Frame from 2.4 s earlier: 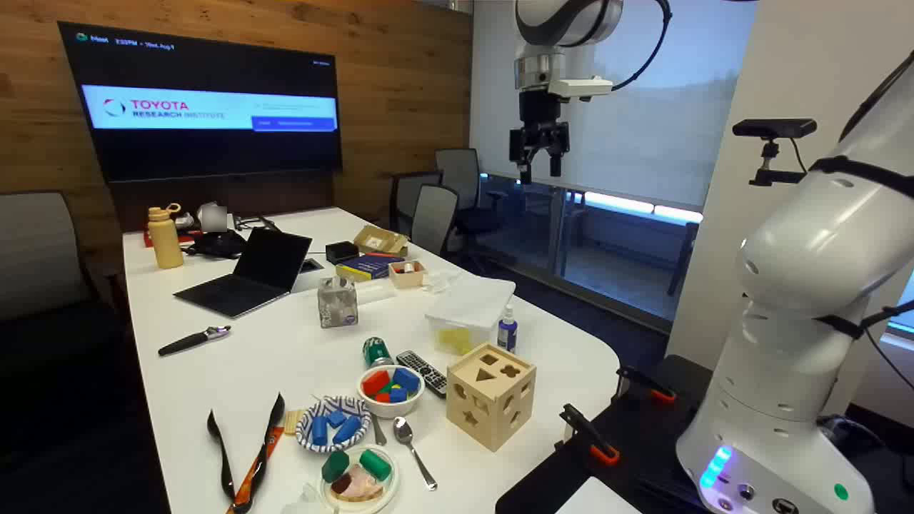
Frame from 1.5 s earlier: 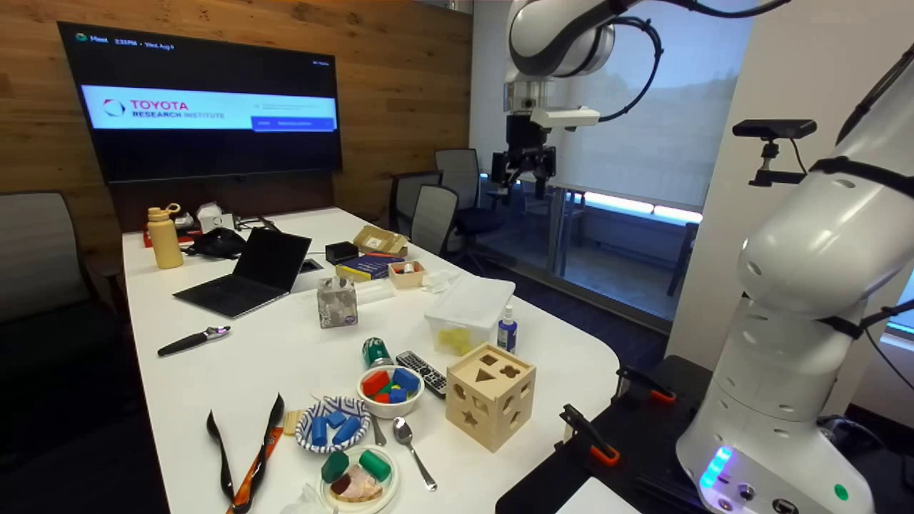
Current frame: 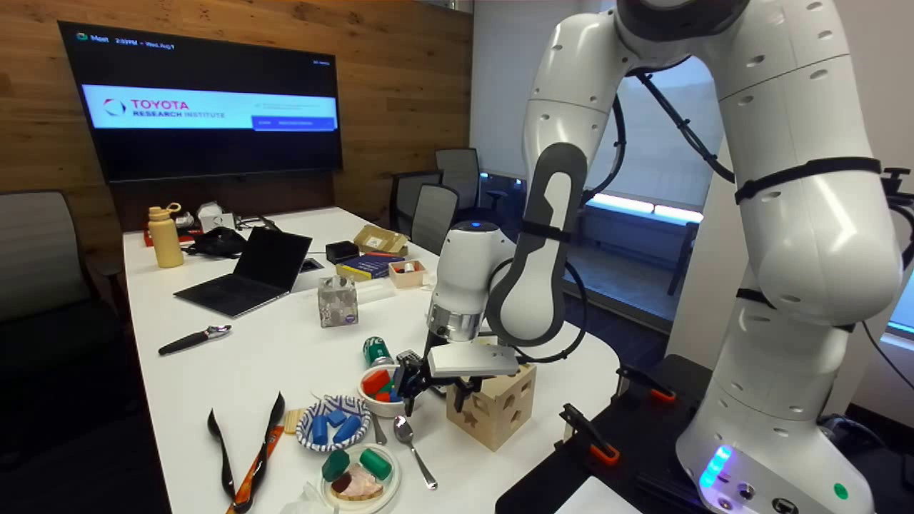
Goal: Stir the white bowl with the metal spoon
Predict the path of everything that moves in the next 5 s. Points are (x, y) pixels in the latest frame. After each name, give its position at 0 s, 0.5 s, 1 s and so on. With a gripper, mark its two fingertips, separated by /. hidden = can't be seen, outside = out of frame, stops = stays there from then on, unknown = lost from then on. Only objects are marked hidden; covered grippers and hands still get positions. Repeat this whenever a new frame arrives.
metal spoon: (413, 450) (413, 450) (413, 450) (413, 450) (412, 451) (410, 454) (404, 453) (395, 433) (396, 417) (406, 391) (406, 394)
gripper: (454, 407)/(409, 411) (446, 439)/(403, 441) (445, 447)/(404, 449) (444, 452)/(405, 454) (436, 453)/(403, 455) (421, 457)/(410, 458) (406, 455)/(404, 456) (397, 440)/(395, 440) (398, 428)/(396, 428) (410, 400)/(408, 401) (410, 401)/(408, 401)

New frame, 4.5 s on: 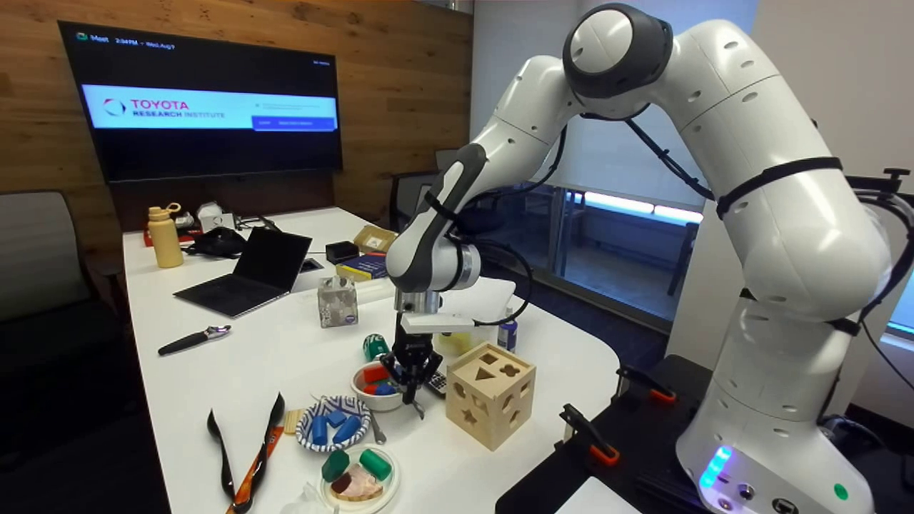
metal spoon: (406, 391) (406, 394) (400, 404) (384, 400) (379, 397) (375, 396) (374, 397) (374, 397) (374, 397) (379, 397) (385, 390)
gripper: (410, 402)/(407, 403) (410, 400)/(408, 401) (403, 406)/(401, 407) (386, 404)/(384, 405) (382, 387)/(380, 387) (398, 387)/(389, 390) (399, 378)/(370, 389) (408, 379)/(373, 392) (410, 396)/(373, 409) (400, 405)/(381, 411) (389, 408)/(388, 409)

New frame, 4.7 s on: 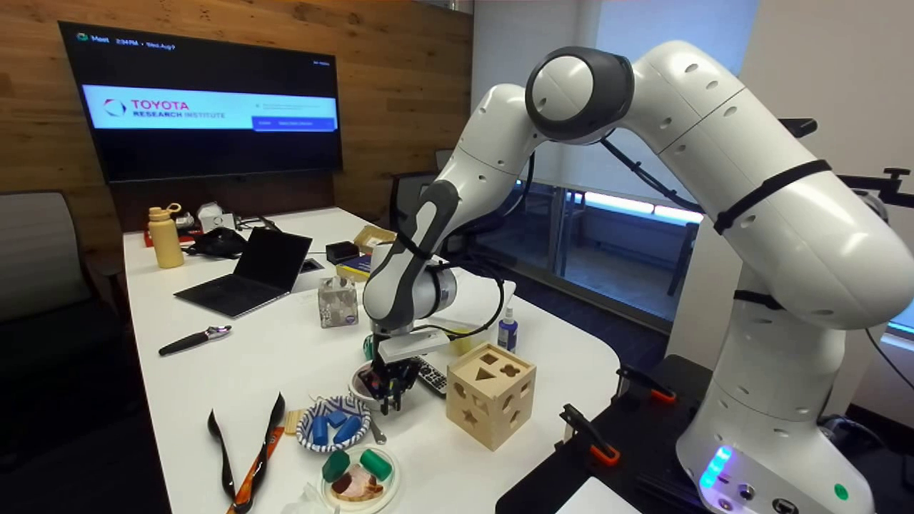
metal spoon: (381, 397) (387, 387) (393, 377) (398, 374) (399, 383) stops
gripper: (396, 407)/(384, 411) (388, 407)/(387, 407) (382, 380)/(381, 380) (414, 377)/(413, 377) (413, 392)/(412, 393) (399, 392)/(398, 393) (403, 382)/(401, 383) (412, 394)/(411, 394) (406, 395)/(405, 396) (397, 387)/(396, 388) (403, 387)/(402, 387)

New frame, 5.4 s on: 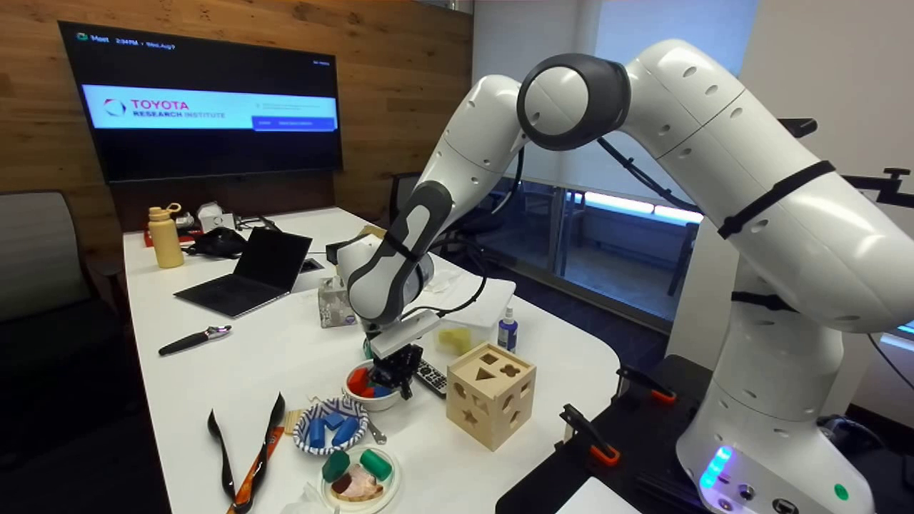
metal spoon: (396, 390) (384, 394) (382, 386) (387, 385) (405, 401) (423, 416) (433, 429) (431, 436) (428, 444) stops
gripper: (407, 395)/(406, 396) (395, 401)/(393, 401) (389, 391)/(387, 392) (390, 383)/(389, 383) (415, 398)/(413, 399) (450, 428)/(449, 428) (443, 446)/(442, 447) (441, 457)/(438, 458) (455, 450)/(429, 460) (442, 412)/(402, 425) (416, 355)/(377, 366)

